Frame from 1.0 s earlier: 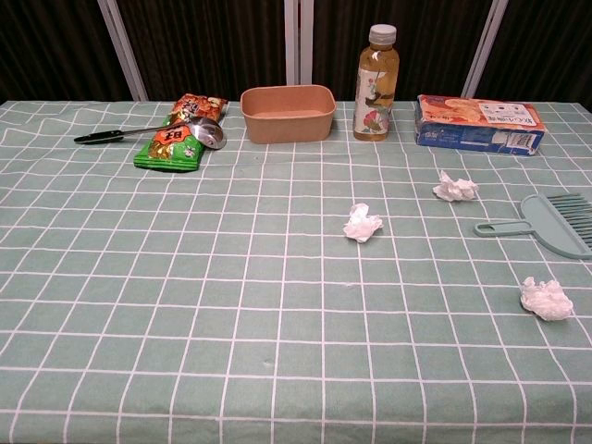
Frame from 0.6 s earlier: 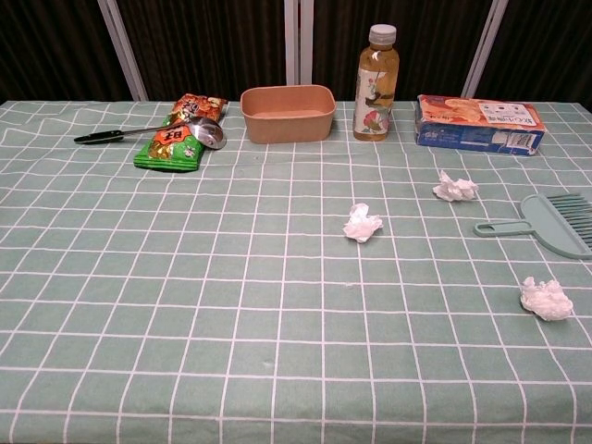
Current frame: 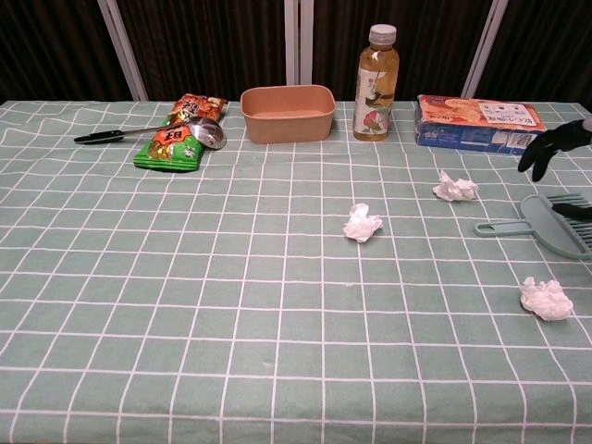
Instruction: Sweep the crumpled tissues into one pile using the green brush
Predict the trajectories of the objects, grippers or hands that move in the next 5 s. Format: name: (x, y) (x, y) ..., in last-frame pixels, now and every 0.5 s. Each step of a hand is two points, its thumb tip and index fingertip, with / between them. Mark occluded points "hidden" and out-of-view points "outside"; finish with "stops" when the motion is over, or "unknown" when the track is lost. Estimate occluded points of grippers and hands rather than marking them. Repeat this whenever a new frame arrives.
green brush: (549, 226) (549, 226) (549, 226) (548, 225) (557, 208) (539, 166) (441, 166) (359, 174) (433, 147) (571, 176) (563, 229)
crumpled white tissue: (455, 188) (455, 188) (455, 188) (455, 188) (455, 188) (454, 188) (435, 189) (359, 207) (348, 210) stops
crumpled white tissue: (362, 224) (362, 224) (362, 224) (362, 224) (362, 224) (362, 224) (362, 224) (345, 230) stops
crumpled white tissue: (546, 300) (546, 300) (546, 300) (546, 300) (546, 300) (546, 300) (546, 300) (546, 300) (546, 300) (546, 300) (525, 289)
five-fingered robot hand: (553, 207)/(535, 179) (502, 220)/(495, 199) (501, 237)/(497, 215) (500, 236)/(501, 217) (509, 213)/(513, 196) (498, 139)/(500, 127) (410, 135)/(411, 125) (332, 134)/(336, 125) (415, 101)/(420, 88) (562, 124)/(568, 106) (556, 183)/(560, 165)

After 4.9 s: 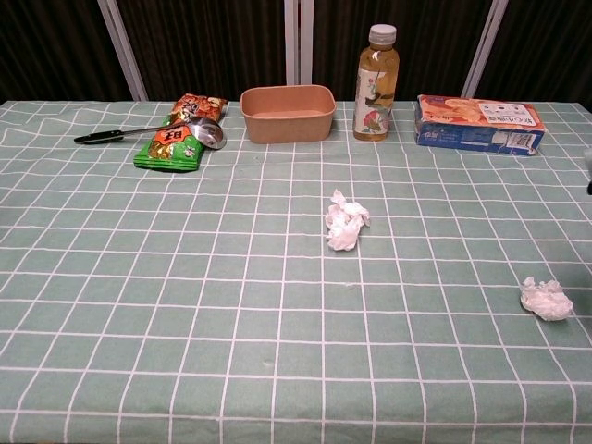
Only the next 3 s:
green brush: (590, 235) (485, 213) (394, 191) (363, 177) (428, 168) (530, 206) (518, 217)
crumpled white tissue: (348, 210) (348, 210) (345, 208) (335, 203) stops
crumpled white tissue: (546, 300) (468, 260) (395, 230) (359, 223) stops
five-fingered robot hand: (588, 189)/(590, 168) (465, 168)/(473, 154) (362, 149)/(372, 139) (330, 133)/(340, 123) (391, 130)/(398, 119) (479, 193)/(478, 177) (484, 203)/(462, 180)

